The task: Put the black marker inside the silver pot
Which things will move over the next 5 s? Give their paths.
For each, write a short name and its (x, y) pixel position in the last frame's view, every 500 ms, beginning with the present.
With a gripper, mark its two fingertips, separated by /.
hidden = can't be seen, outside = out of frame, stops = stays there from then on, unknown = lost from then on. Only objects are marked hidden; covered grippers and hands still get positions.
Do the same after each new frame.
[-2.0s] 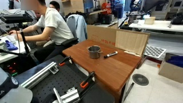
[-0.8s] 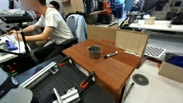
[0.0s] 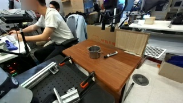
gripper: (112, 32)/(104, 30) (116, 40)/(109, 37) (118, 48)/(112, 46) (122, 52)/(115, 50) (123, 51)/(116, 50) (123, 52)/(115, 51) (123, 52)/(115, 51) (122, 51)/(113, 49) (119, 55)/(111, 52) (117, 55)/(112, 53) (117, 55)/(115, 54)

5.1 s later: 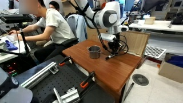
black and white marker: (112, 56) (112, 52) (113, 47) (110, 42) (106, 39) (101, 39) (98, 40) (98, 43) (97, 46) (96, 50) (96, 50)
gripper: (117, 55)/(115, 54) (116, 51)/(114, 50) (116, 44)/(114, 43) (111, 39)/(109, 38) (107, 35)/(105, 34) (102, 36)/(100, 35) (98, 35)/(96, 34) (98, 38)/(96, 38) (100, 42)/(98, 41) (102, 39)/(95, 37) (99, 39)/(91, 37)

